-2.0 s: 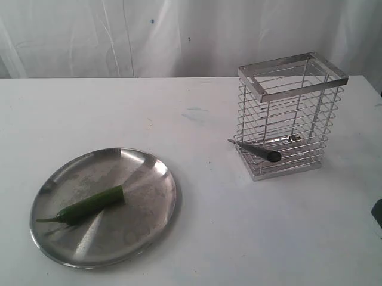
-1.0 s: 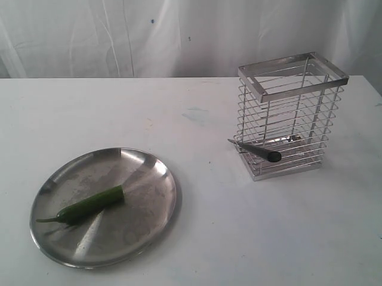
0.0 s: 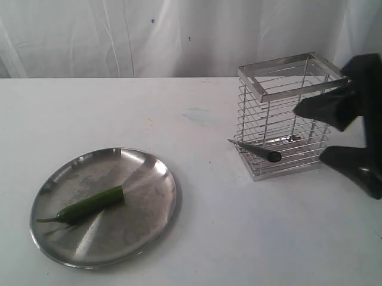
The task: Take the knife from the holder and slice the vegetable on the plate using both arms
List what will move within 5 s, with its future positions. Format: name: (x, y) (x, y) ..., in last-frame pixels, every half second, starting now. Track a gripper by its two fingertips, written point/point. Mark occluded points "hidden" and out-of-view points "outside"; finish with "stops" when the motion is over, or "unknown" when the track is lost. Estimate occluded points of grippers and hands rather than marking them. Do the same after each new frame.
black knife: (257, 151) (257, 151) (257, 151) (257, 150) (257, 149) (252, 147) (245, 145) (245, 154) (251, 165) (253, 167) (254, 167)
metal wire holder: (288, 117) (288, 117) (288, 117) (288, 117) (288, 117) (276, 115) (257, 112) (257, 116) (266, 122) stops
robot's right gripper: (295, 112)/(320, 157) (269, 146)/(290, 184) (260, 143)/(276, 172) (256, 139)/(271, 166) (256, 149)/(265, 162) (247, 144)/(257, 151) (243, 131)/(255, 135) (249, 144)/(260, 149) (255, 165)/(280, 178) (266, 167)/(292, 182) (265, 160)/(290, 175)

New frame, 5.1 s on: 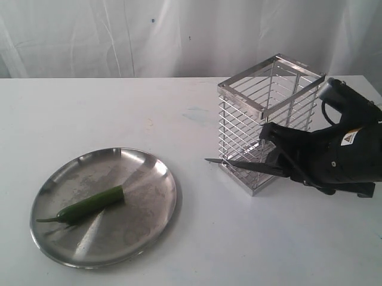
black knife: (254, 167) (254, 167) (257, 163) (260, 159) (264, 153) (271, 143) (281, 137) (291, 132) (286, 133) (265, 134) (227, 135)
metal wire holder: (267, 125) (267, 125) (270, 123) (274, 122) (277, 120) stops
robot's right gripper: (265, 162)/(290, 177) (266, 162)/(280, 172) (269, 154)/(281, 159) (273, 139)/(285, 139) (275, 137)/(286, 137) (279, 115)/(290, 112) (282, 101)/(293, 99) (300, 88)/(313, 86) (325, 79)/(338, 80) (299, 62)/(309, 70) (256, 87)/(264, 95)

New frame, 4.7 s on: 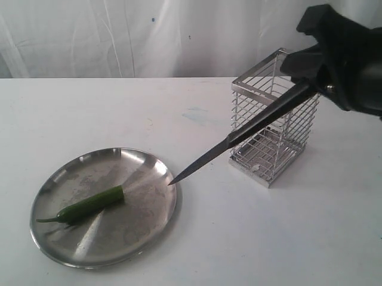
black knife: (248, 130) (213, 139) (218, 160) (220, 166) (219, 167) (219, 167) (219, 167) (219, 167) (219, 167) (219, 167) (233, 164)
metal wire holder: (276, 117) (276, 117) (276, 117) (276, 117) (278, 114) (281, 111) stops
robot's right gripper: (282, 68)/(291, 76) (237, 93)/(244, 100) (209, 117)/(209, 117) (215, 173)/(233, 157) (227, 177)/(244, 164) (217, 182)/(234, 168) (217, 226)/(239, 215) (248, 194)/(269, 186) (239, 188)/(258, 180) (237, 195)/(260, 185) (242, 203)/(256, 200)

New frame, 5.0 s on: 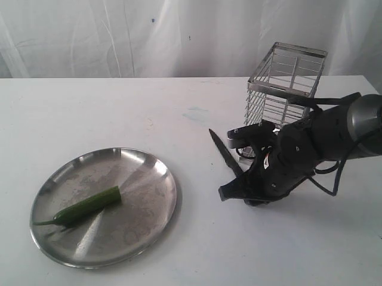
black knife: (233, 164) (203, 188) (197, 185) (199, 181) (204, 179) (212, 171) (211, 166) (201, 174) (181, 199) (177, 206) (172, 215)
robot's right gripper: (242, 203)/(256, 200) (211, 235)/(226, 232) (198, 207)/(214, 206) (205, 197)/(222, 196) (202, 183)/(218, 183) (218, 171)/(234, 172) (219, 149)/(235, 150) (209, 162)/(225, 160) (193, 213)/(207, 204) (201, 245)/(214, 236) (185, 248)/(200, 240)

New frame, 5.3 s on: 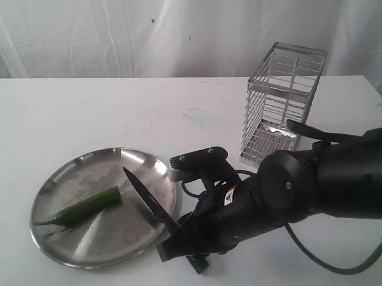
black knife: (167, 220) (167, 220) (167, 220) (167, 220) (167, 220) (167, 220) (167, 220) (165, 220) (163, 221) (167, 201) (159, 195)
robot's right gripper: (176, 249)/(197, 237) (200, 246)/(218, 233) (182, 239)/(195, 232) (176, 238)/(192, 229) (173, 241)/(188, 231) (165, 245)/(179, 235) (168, 253)/(181, 243) (170, 257)/(182, 248) (175, 254)/(181, 251) (177, 236)/(184, 232) (190, 221)/(199, 212)

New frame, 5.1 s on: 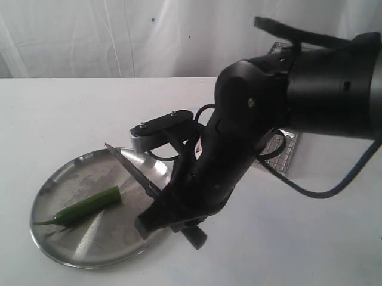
black knife: (157, 195) (133, 223) (129, 219) (125, 216) (131, 215) (128, 216) (127, 218) (125, 217) (125, 217) (125, 213) (125, 212)
robot's left gripper: outside outside outside outside (23, 168)/(27, 168) (52, 159)/(77, 157) (59, 164)/(84, 160) (64, 163)/(89, 158) (81, 147)/(83, 147) outside (88, 53)/(88, 51)
robot's right gripper: (174, 228)/(185, 221) (136, 259)/(149, 254) (136, 261)/(149, 256) (125, 249)/(139, 245) (137, 251)/(150, 247) (128, 248)/(141, 244) (127, 254)/(140, 250) (127, 255)/(140, 251) (127, 254)/(140, 251) (127, 249)/(140, 245) (127, 248)/(139, 244)

